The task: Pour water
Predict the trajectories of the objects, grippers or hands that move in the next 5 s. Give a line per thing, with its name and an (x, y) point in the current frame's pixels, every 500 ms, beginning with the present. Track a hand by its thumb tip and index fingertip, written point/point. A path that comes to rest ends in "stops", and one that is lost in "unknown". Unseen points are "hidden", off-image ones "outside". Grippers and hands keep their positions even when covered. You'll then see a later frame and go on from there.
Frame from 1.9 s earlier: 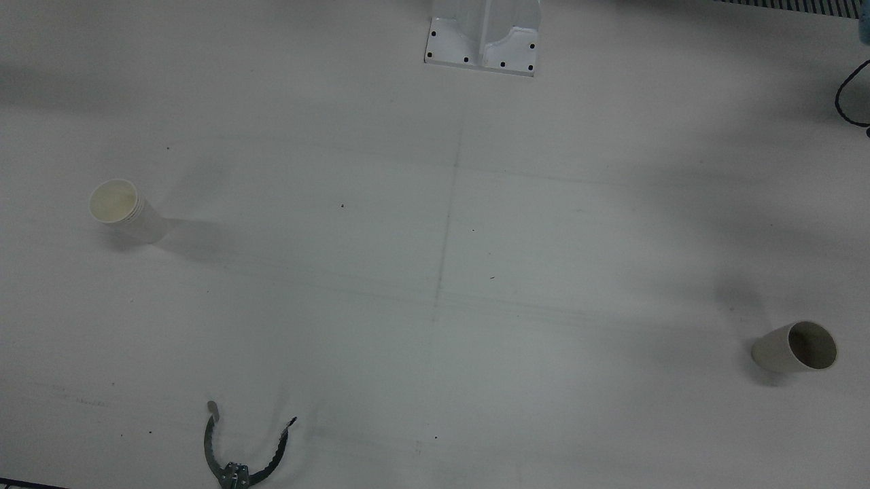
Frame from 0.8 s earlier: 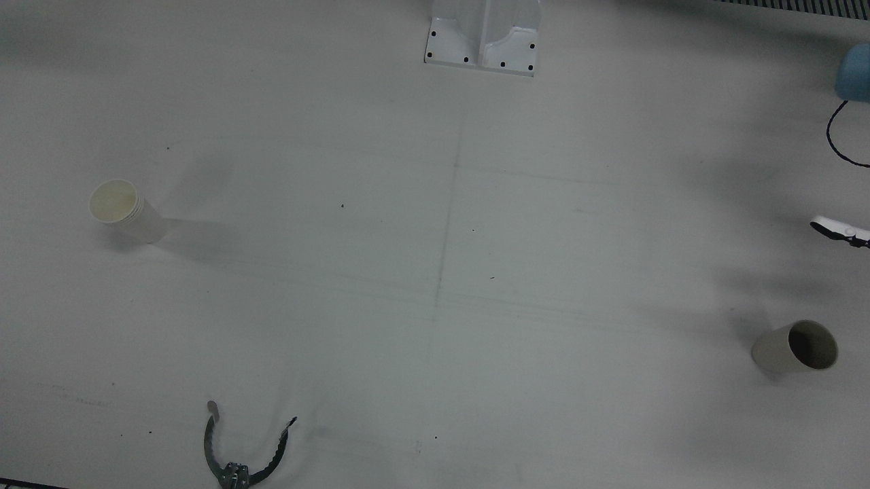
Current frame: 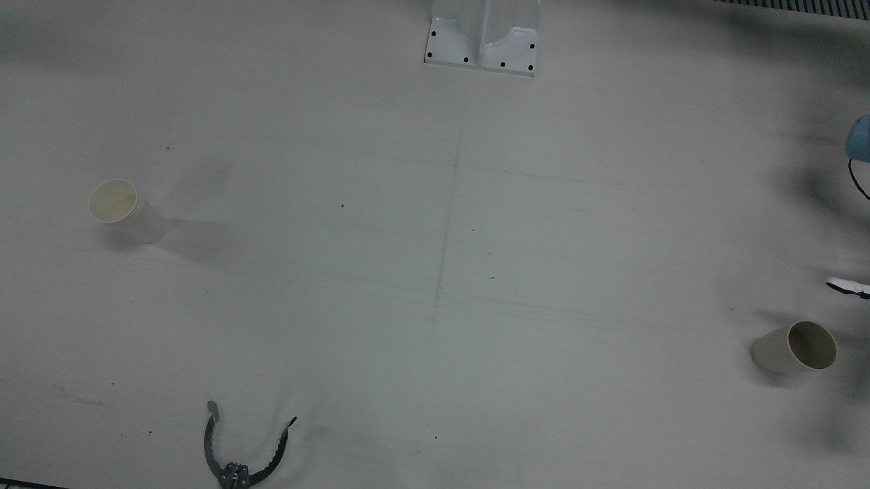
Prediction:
gray-beige cup: (794, 348) (794, 348) (793, 348) (793, 348) (792, 348) (788, 348) (787, 347) (790, 334) (796, 309) (802, 284) (793, 270)
right robot hand: (828, 281)/(869, 401) (804, 274)/(850, 398) (790, 281)/(831, 403) (777, 290)/(813, 410) (766, 299)/(794, 414) (763, 299)/(781, 397) (760, 307)/(779, 374) (760, 302)/(780, 350) (763, 282)/(785, 323) (766, 262)/(790, 297) (756, 248)/(780, 282)

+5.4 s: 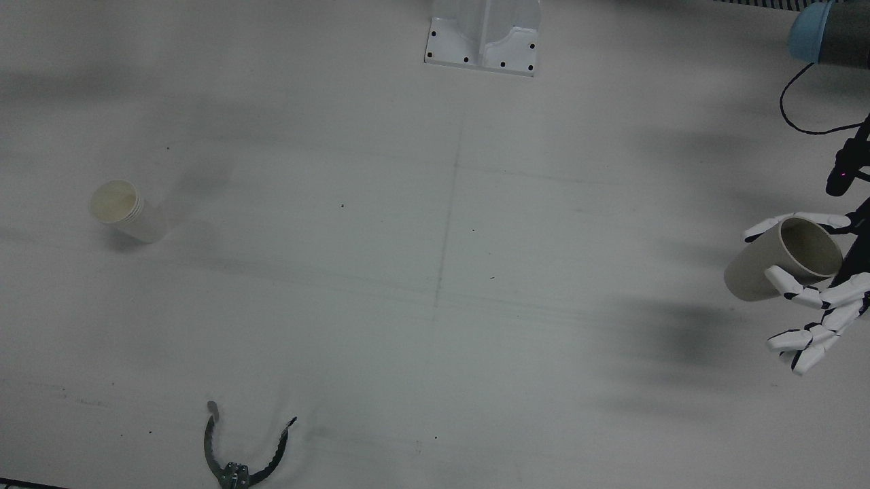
left robot hand: outside outside (80, 144)/(0, 243) (75, 145)/(0, 216) (89, 150)/(2, 209) (134, 161)/(6, 233) (156, 172)/(32, 243) (170, 181)/(51, 250) (164, 181)/(40, 252) (159, 181)/(30, 254) (160, 184)/(46, 252)

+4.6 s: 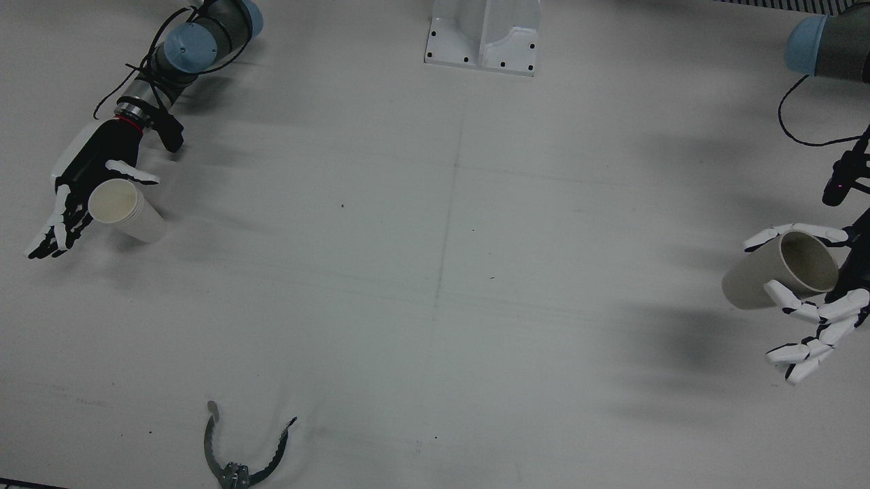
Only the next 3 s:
white paper cup: (128, 212) (128, 212) (128, 212) (127, 212) (115, 209) (103, 207) (94, 205)
gray-beige cup: (779, 270) (778, 271) (778, 271) (776, 271) (760, 263) (743, 256) (730, 250)
left robot hand: (158, 181)/(29, 254) (160, 184)/(50, 251) (162, 188)/(72, 248) (163, 192)/(91, 245) (152, 192)/(90, 239) (141, 192)/(89, 232) (132, 193)/(88, 227)
right robot hand: (744, 246)/(767, 284) (743, 247)/(766, 284) (743, 248)/(766, 285) (741, 248)/(763, 284) (725, 240)/(745, 275) (709, 232)/(726, 266) (696, 225)/(711, 258)

